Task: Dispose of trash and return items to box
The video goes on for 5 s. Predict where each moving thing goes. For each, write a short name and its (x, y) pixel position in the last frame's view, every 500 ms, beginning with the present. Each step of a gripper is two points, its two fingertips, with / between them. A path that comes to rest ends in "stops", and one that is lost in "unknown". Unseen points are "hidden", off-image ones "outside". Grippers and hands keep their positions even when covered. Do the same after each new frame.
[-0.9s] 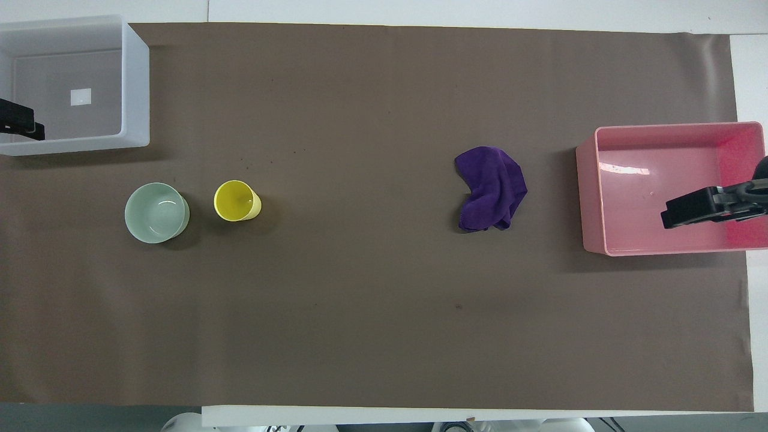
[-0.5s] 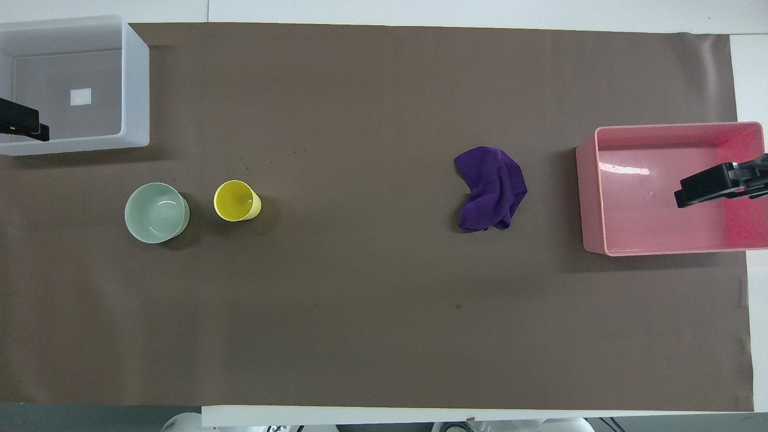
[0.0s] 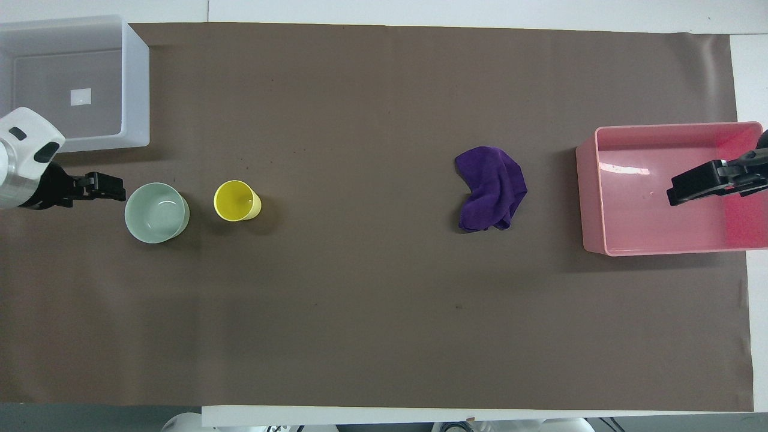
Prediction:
pale green bowl: (157, 212) (159, 212) (156, 206) (131, 172) (65, 96) (75, 85) stops
yellow cup: (238, 202) (238, 202) (238, 202) (238, 202) (238, 202) (238, 202) (238, 202) (235, 200) (229, 195) (158, 147) (59, 80)
purple cloth: (492, 188) (492, 188) (492, 188) (492, 188) (491, 188) (493, 185) (543, 174) (622, 182) (656, 196) (648, 201) (637, 200)
robot's left gripper: (118, 192)/(68, 198) (152, 208)/(113, 214) (136, 209)/(134, 209) (99, 180)/(98, 180) (15, 104)/(14, 104) (56, 95)/(47, 99) (59, 84)/(11, 99) (209, 174)/(162, 179) (225, 200)/(211, 203) (177, 164)/(176, 165) (27, 86)/(25, 86)
robot's right gripper: (739, 189)/(673, 197) (734, 186)/(668, 195) (642, 181)/(586, 189) (548, 178)/(500, 187) (515, 184)/(475, 191) (502, 183)/(493, 184) (548, 167)/(544, 167) (643, 179)/(639, 179) (690, 200)/(686, 200) (669, 195)/(657, 195) (689, 189)/(650, 191)

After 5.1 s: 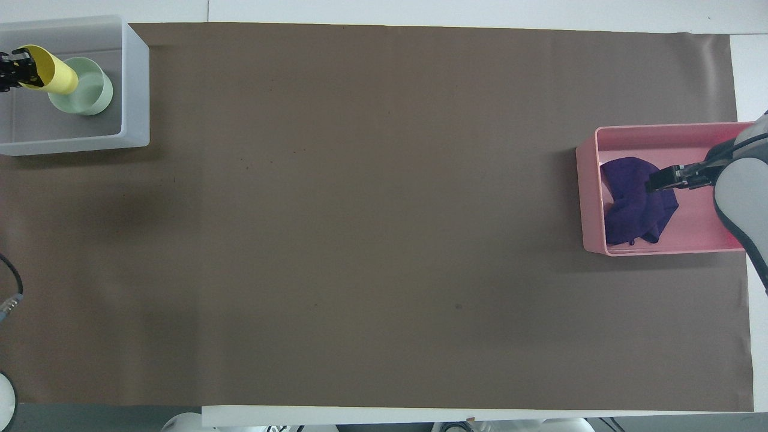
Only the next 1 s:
yellow cup: (47, 71) (71, 72) (68, 72)
robot's left gripper: (39, 81)/(38, 82) (67, 65)/(44, 75) (39, 116)/outside
robot's right gripper: (688, 183)/(648, 187) (695, 178)/(645, 183) (724, 181)/(660, 188)

